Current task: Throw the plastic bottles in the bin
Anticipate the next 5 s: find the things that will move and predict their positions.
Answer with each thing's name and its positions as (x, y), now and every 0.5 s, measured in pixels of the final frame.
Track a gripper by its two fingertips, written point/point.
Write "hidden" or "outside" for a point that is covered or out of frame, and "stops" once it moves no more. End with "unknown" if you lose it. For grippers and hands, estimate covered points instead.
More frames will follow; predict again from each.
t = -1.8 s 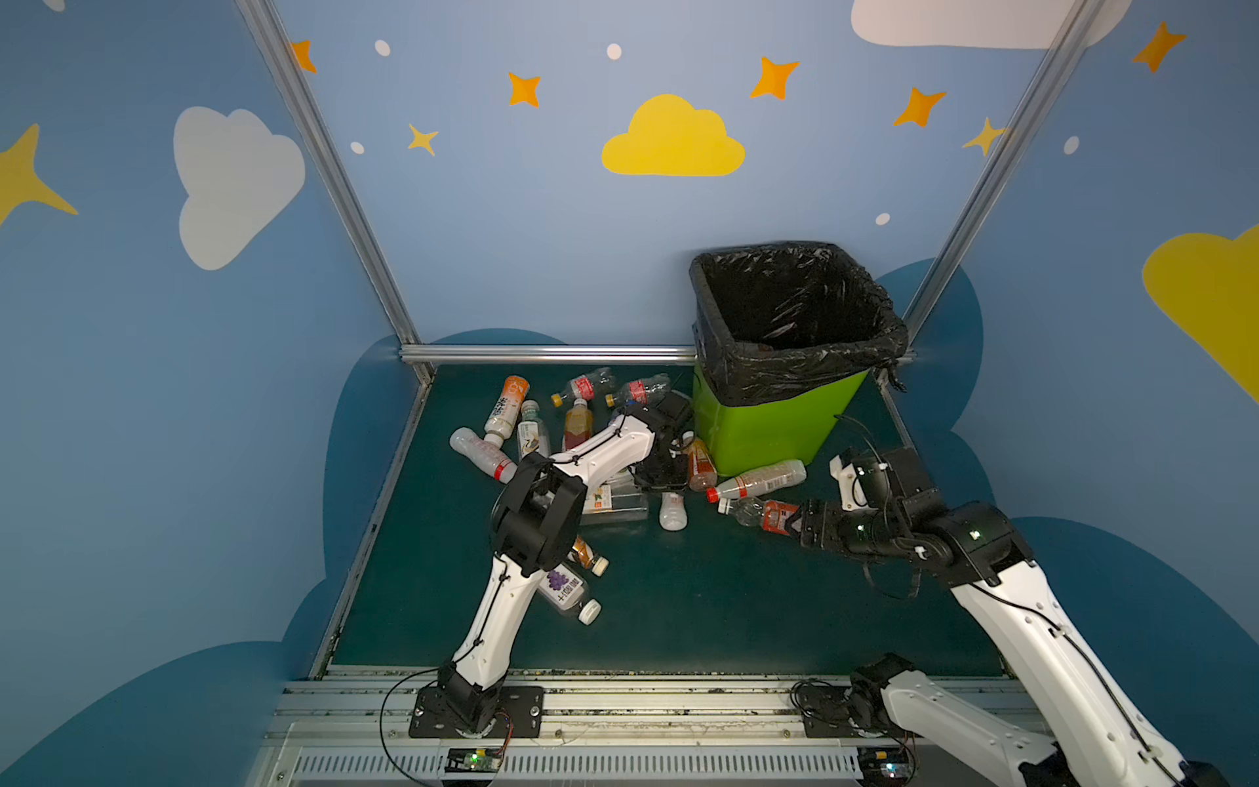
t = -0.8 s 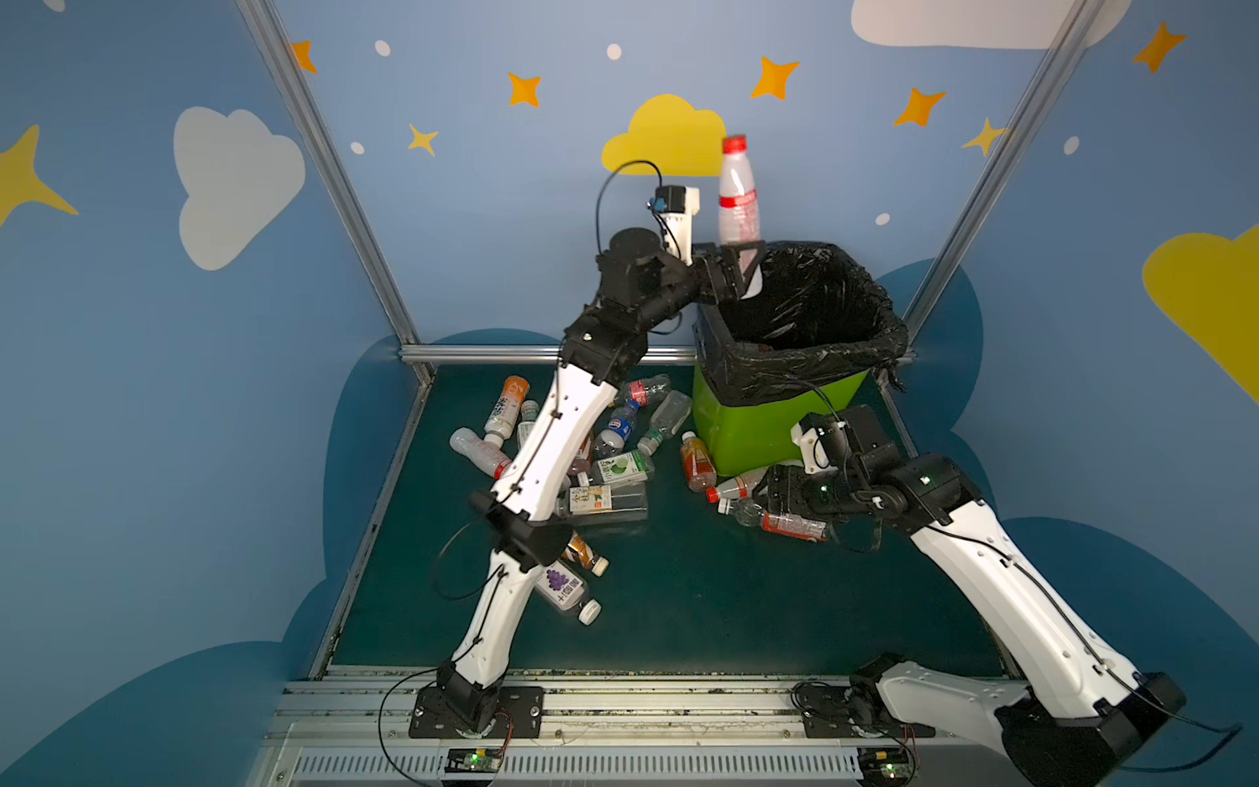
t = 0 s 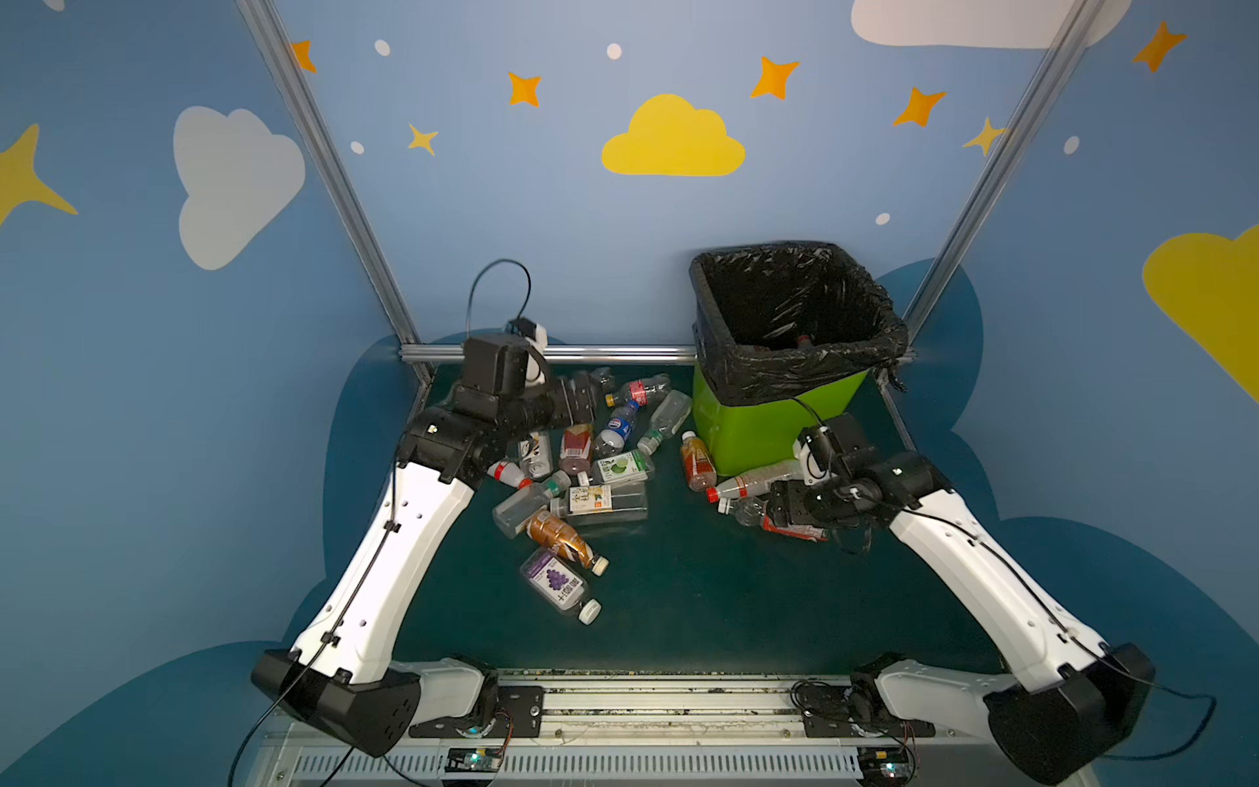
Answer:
bottle with red-green label: (775, 517) (778, 519) (779, 519) (748, 553) (737, 562) (727, 568) (720, 565) (734, 394) (755, 272) (783, 315) hidden
robot's left gripper: (547, 396)/(598, 386) (529, 488)/(576, 470) (515, 488)/(561, 467) (513, 495)/(559, 474) (511, 499)/(556, 478) (508, 503)/(553, 480) (504, 509)/(549, 486) (504, 504)/(548, 480) (506, 477)/(552, 454) (507, 510)/(541, 491) (518, 576)/(551, 554)
robot's right gripper: (770, 511)/(814, 512) (770, 509)/(814, 504) (760, 508)/(801, 509) (732, 537)/(770, 545) (719, 568)/(759, 559) (706, 572)/(737, 560) (704, 565)/(721, 557) (649, 501)/(662, 481) (755, 250)/(813, 236) (786, 344)/(840, 331) (672, 520)/(706, 496)

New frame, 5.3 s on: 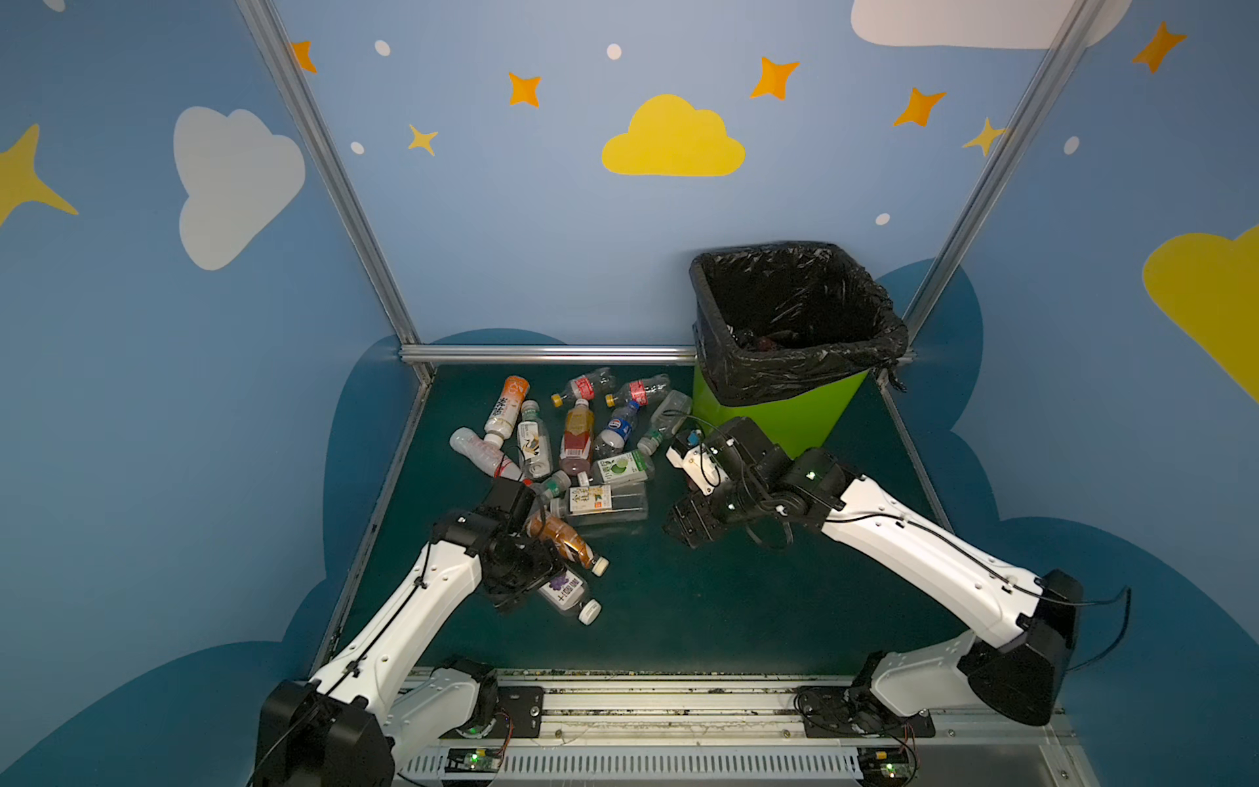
purple grape juice bottle: (559, 584) (560, 584) (563, 584) (570, 535) (598, 313) hidden hidden hidden hidden hidden hidden
brown coffee bottle: (565, 541) (570, 537) (578, 529) (586, 514) (574, 539) (574, 543) (574, 543) (578, 537) stops
robot's left gripper: (528, 598)/(565, 572) (540, 594)/(579, 569) (549, 588)/(581, 570) (555, 534)/(584, 518) (588, 319)/(613, 309) (701, 293)/(742, 287) (556, 301)/(612, 299) (547, 477)/(593, 465) (535, 478)/(579, 463) stops
robot's right gripper: (665, 529)/(698, 506) (668, 539)/(702, 516) (684, 540)/(720, 518) (709, 538)/(747, 522) (732, 530)/(773, 520) (735, 521)/(778, 514) (748, 510)/(792, 520) (760, 482)/(791, 509) (752, 476)/(779, 505) (750, 470)/(773, 499) (769, 485)/(780, 501)

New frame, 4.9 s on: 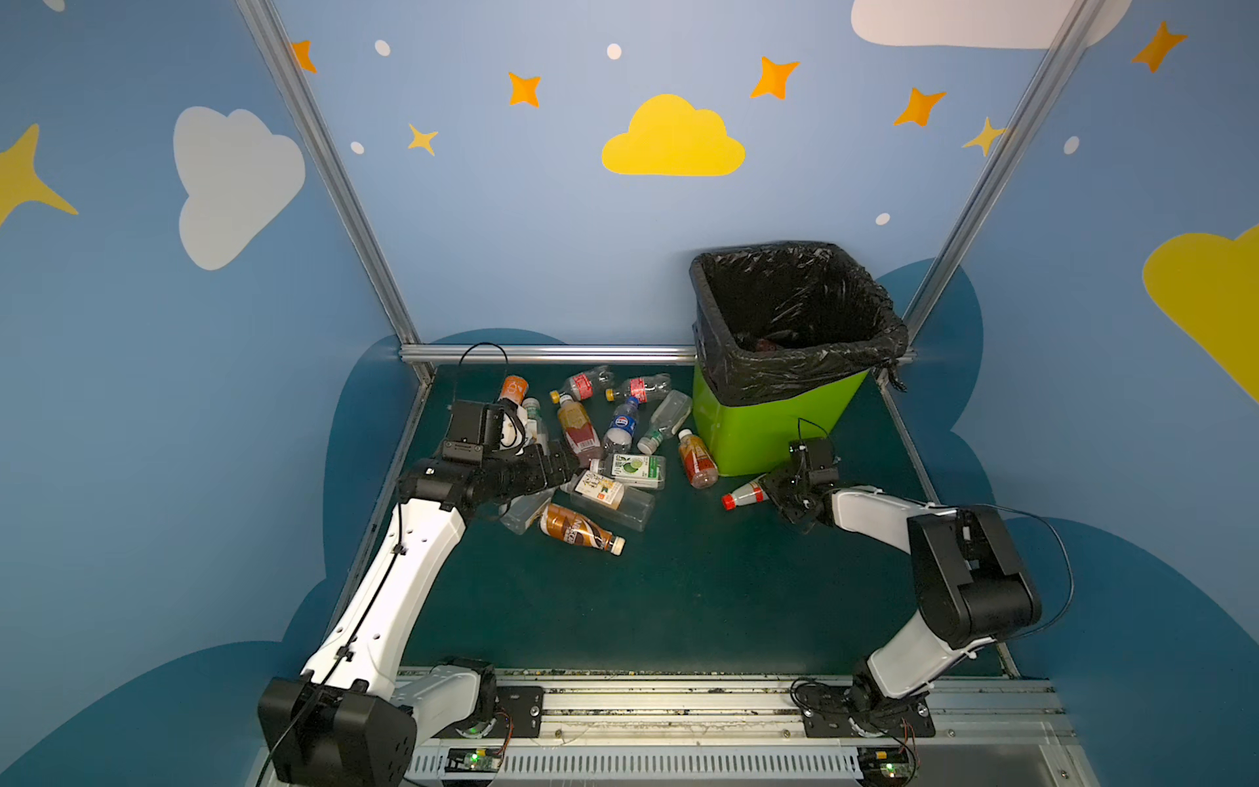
clear bottle with red cap: (773, 486) (817, 496) (943, 366) (807, 304) hidden hidden hidden hidden hidden hidden hidden
brown coffee bottle: (580, 529) (580, 528) (580, 527) (580, 527) (580, 527) (580, 527) (580, 527) (582, 526) (571, 505) (572, 405) (715, 352)
robot's left gripper: (534, 475)/(577, 459) (536, 476)/(579, 460) (535, 470)/(577, 452) (533, 450)/(577, 432) (533, 484)/(568, 465) (537, 550)/(574, 522) (546, 546)/(578, 519) (556, 534)/(587, 508) (562, 521)/(585, 504) (519, 388)/(541, 369) (690, 239)/(733, 231)
robot's right gripper: (764, 479)/(776, 495) (800, 500)/(813, 516) (918, 401)/(938, 405) (787, 253)/(837, 257) (823, 262)/(877, 256) (652, 485)/(679, 451) (655, 540)/(683, 514) (668, 544)/(698, 521) (687, 534)/(719, 515) (696, 553)/(729, 540) (701, 544)/(736, 534)

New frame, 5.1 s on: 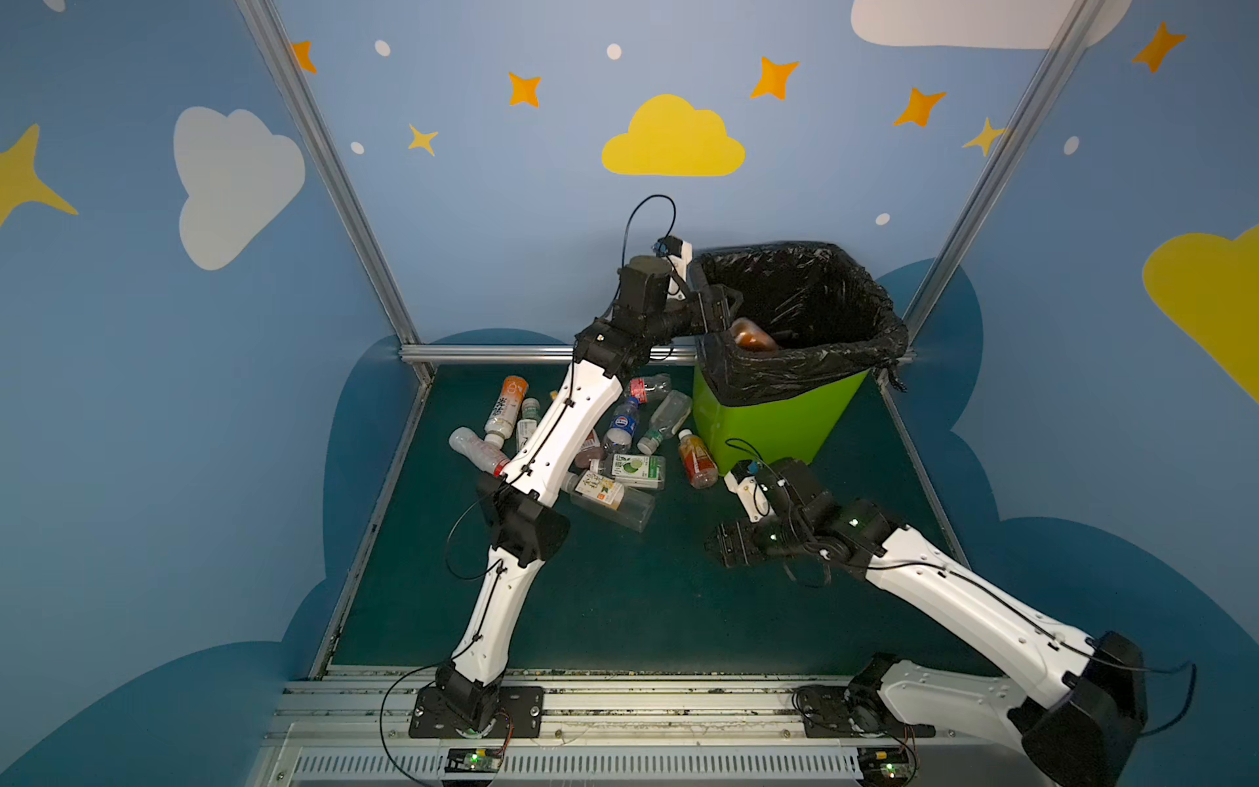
square clear bottle with cream label: (610, 498) (610, 498) (610, 498) (610, 498) (610, 498) (610, 498) (605, 501) (601, 503) (617, 370) hidden hidden
robot's left gripper: (693, 294)/(737, 287) (556, 281)/(614, 274) (498, 475)/(544, 448) (492, 477)/(535, 446) (496, 479)/(536, 447) (490, 477)/(529, 444) (482, 480)/(519, 446) (475, 487)/(513, 452) (463, 483)/(503, 448) (462, 477)/(503, 443) (481, 513)/(524, 486)
robot's right gripper: (706, 545)/(742, 536) (701, 543)/(736, 532) (643, 513)/(672, 492) (615, 503)/(641, 479) (604, 502)/(630, 478) (602, 506)/(628, 481) (591, 514)/(616, 490) (589, 517)/(606, 498) (571, 430)/(590, 395) (753, 276)/(813, 261) (745, 377)/(796, 354)

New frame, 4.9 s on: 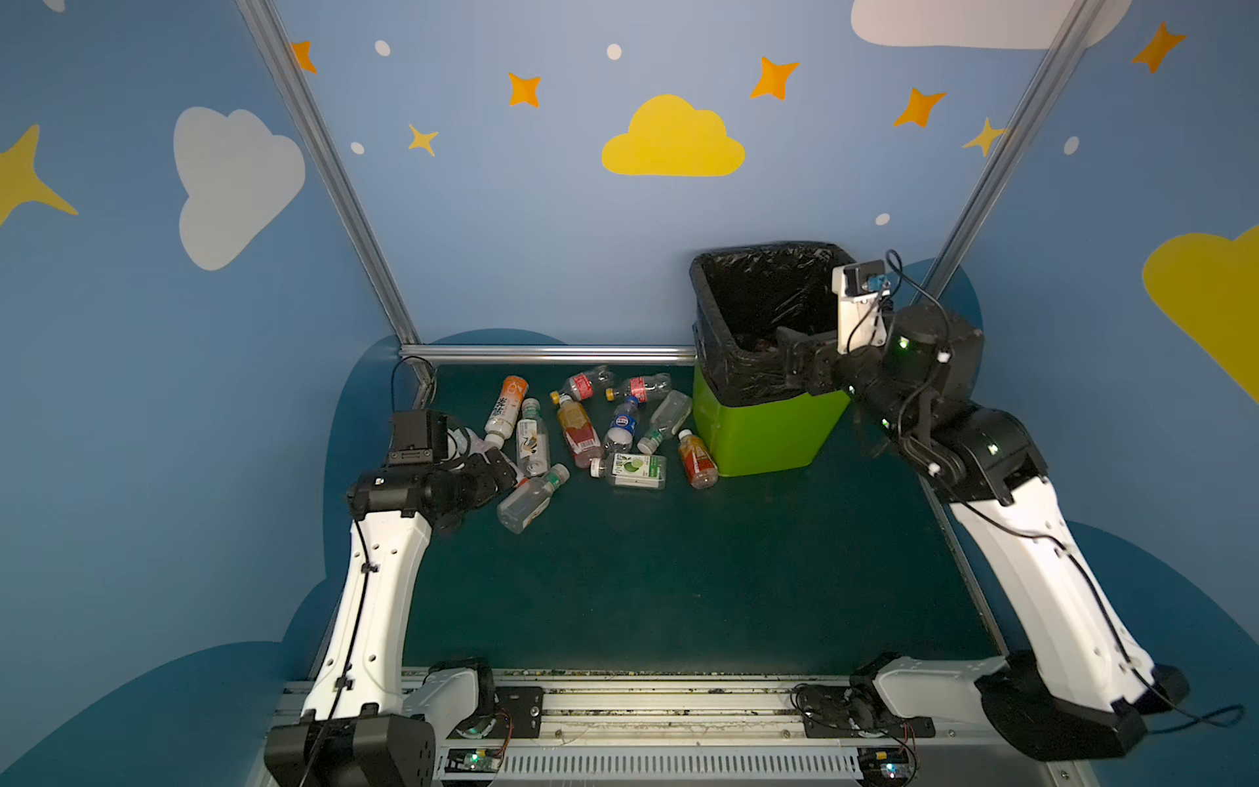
clear bottle with green neck: (531, 500) (531, 500) (531, 500) (531, 500) (531, 500) (533, 501) (537, 428) (657, 309) (778, 314) (787, 340) (785, 340)
robot's left gripper: (471, 501)/(514, 471) (497, 520)/(542, 501) (496, 489)/(543, 483) (499, 490)/(546, 491) (506, 497)/(550, 498) (521, 504)/(544, 504) (524, 463)/(543, 460) (614, 275)/(634, 268) (669, 271)/(711, 260) (506, 377)/(556, 357) (496, 486)/(544, 462)
robot's right gripper: (776, 333)/(836, 318) (665, 503)/(695, 479) (666, 545)/(696, 530) (672, 544)/(703, 529) (680, 541)/(713, 527) (691, 541)/(725, 526) (703, 546)/(739, 532) (711, 544)/(747, 532) (723, 542)/(759, 531) (699, 515)/(736, 502) (675, 472)/(711, 458)

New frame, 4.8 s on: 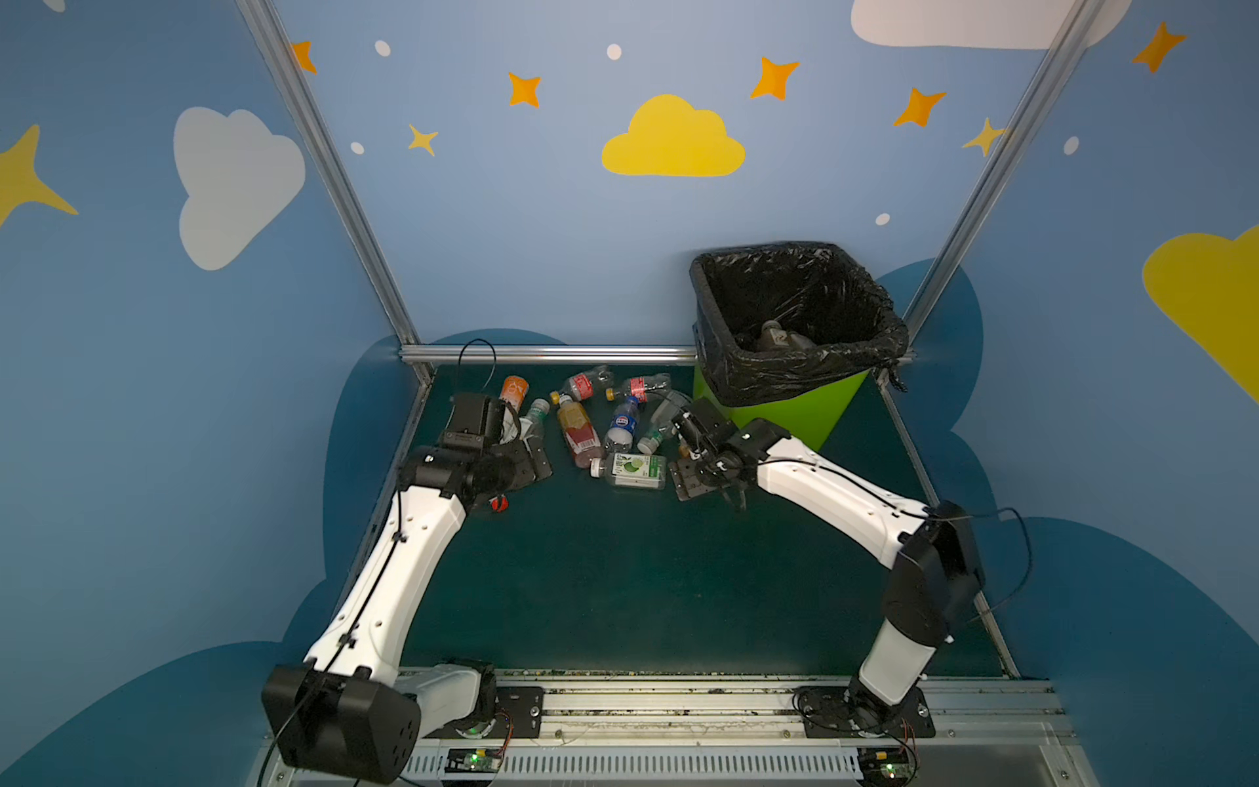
orange tea bottle with white cap: hidden hidden (696, 461) (694, 466) (640, 474) hidden hidden hidden hidden hidden hidden
robot's left gripper: (498, 479)/(546, 457) (491, 484)/(538, 459) (484, 477)/(531, 452) (480, 474)/(527, 449) (479, 475)/(526, 450) (472, 460)/(520, 435) (459, 472)/(508, 444) (453, 504)/(493, 468) (454, 471)/(486, 442) stops
robot's right gripper: (679, 482)/(717, 470) (678, 462)/(713, 449) (678, 466)/(711, 453) (682, 462)/(705, 455) (623, 503)/(644, 485) (665, 347)/(694, 333) (746, 296)/(805, 287) (688, 427)/(726, 404) (655, 470)/(687, 449) stops

